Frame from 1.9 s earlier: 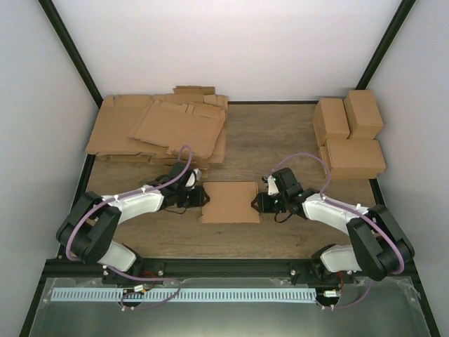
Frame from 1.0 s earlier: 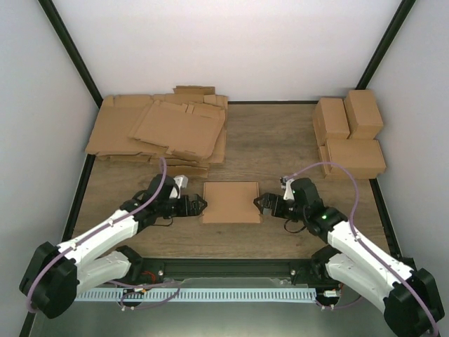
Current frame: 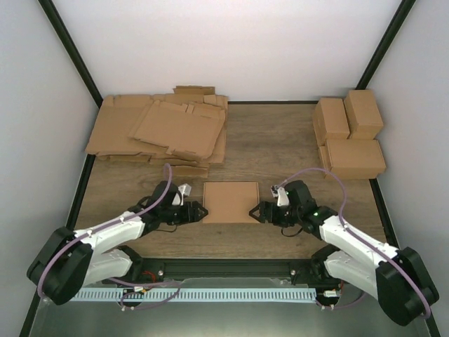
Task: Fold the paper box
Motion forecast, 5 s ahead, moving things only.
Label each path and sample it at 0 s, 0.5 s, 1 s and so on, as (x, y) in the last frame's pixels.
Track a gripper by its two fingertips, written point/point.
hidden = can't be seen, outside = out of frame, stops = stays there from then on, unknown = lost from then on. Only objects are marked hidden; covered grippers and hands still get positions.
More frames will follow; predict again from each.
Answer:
brown cardboard box: (231, 202) (231, 200) (230, 198) (230, 194) (231, 181) (231, 197) stops
robot's left gripper: (195, 215)/(208, 212) (201, 211)/(212, 208) (205, 212)/(215, 209) (202, 206)/(213, 203) (202, 193)/(214, 188) (202, 202)/(213, 194) (203, 197)/(214, 189) (204, 192)/(215, 184) (204, 190)/(215, 183) (204, 191)/(216, 183) (203, 196)/(215, 188)
robot's right gripper: (250, 213)/(264, 217) (251, 210)/(266, 213) (247, 209)/(260, 212) (248, 201)/(260, 203) (248, 189)/(263, 191) (249, 193)/(263, 199) (249, 191)/(264, 198) (248, 186)/(263, 192) (247, 184)/(263, 190) (246, 185)/(263, 190) (246, 189)/(264, 195)

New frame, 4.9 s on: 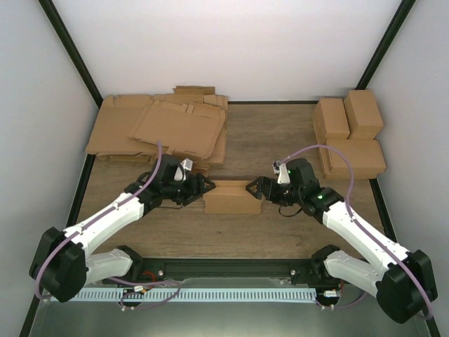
brown cardboard box: (232, 197) (232, 201) (232, 201) (232, 201) (232, 201) (233, 200) (233, 198) (235, 189) stops
robot's left gripper: (203, 194)/(215, 186) (200, 198)/(214, 190) (193, 194)/(207, 191) (193, 188)/(202, 189) (199, 190)/(203, 191) (198, 190)/(205, 191) (200, 190)/(205, 191) (193, 184)/(202, 185) (197, 169)/(206, 171) (199, 160)/(209, 163) (198, 161)/(208, 166)
robot's right gripper: (246, 188)/(264, 193) (246, 193)/(264, 198) (250, 198)/(268, 200) (259, 192)/(271, 191) (262, 191)/(269, 190) stops

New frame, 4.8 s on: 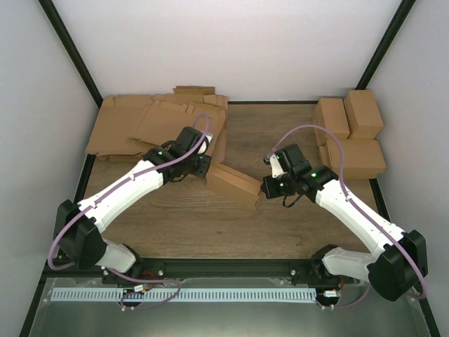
robot's left gripper: (198, 159)/(208, 163) (200, 164)/(209, 168) (202, 160)/(210, 165) (205, 162)/(210, 165) (203, 161)/(207, 163) (205, 162)/(205, 162) (204, 167)/(204, 167) (206, 170)/(206, 170) (208, 175)/(208, 176) stops
robot's right gripper: (262, 188)/(263, 188) (261, 188)/(262, 188) (261, 187)/(262, 187) (261, 187)/(262, 187) (261, 187)/(262, 187) (260, 187)/(262, 187) (261, 186)/(262, 186) (263, 186)/(264, 186) (266, 183)/(266, 183) (266, 178)/(266, 178) (267, 179)/(267, 179)

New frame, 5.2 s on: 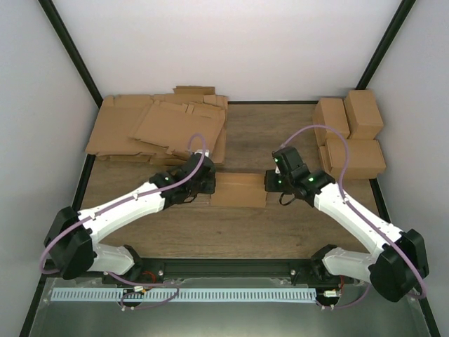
brown cardboard box: (239, 190) (240, 193) (231, 196) (229, 197) (229, 197) (230, 196) stops
robot's left gripper: (210, 178)/(210, 178) (210, 183)/(211, 183) (200, 185)/(200, 185) stops
robot's right gripper: (268, 179)/(268, 179) (269, 182)/(269, 182) (258, 189)/(258, 189) (257, 189)/(257, 189) (258, 191)/(261, 191) (258, 196)/(268, 197) (254, 184)/(266, 186) (257, 177)/(264, 179) (256, 183)/(262, 185) stops

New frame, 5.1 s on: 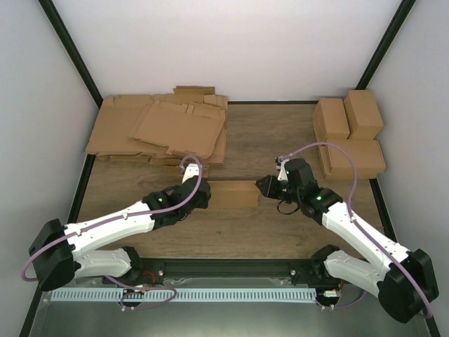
robot's right gripper: (257, 184)/(260, 184) (260, 180)/(270, 182) (263, 177)/(274, 178) (264, 180)/(272, 182) (264, 180)/(272, 181) (264, 184)/(270, 185) (264, 185)/(271, 186) (264, 180)/(271, 181) (265, 193)/(271, 194) (266, 186)/(273, 187) (263, 187)/(270, 188)

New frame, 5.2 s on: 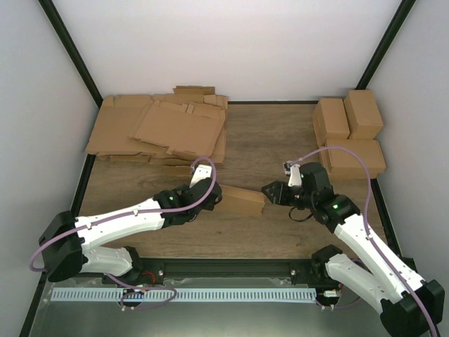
robot's right gripper: (263, 189)/(269, 190) (263, 188)/(273, 193) (264, 189)/(274, 199) (263, 193)/(270, 203) (263, 192)/(268, 200) (263, 193)/(268, 200) (264, 189)/(271, 199) stops

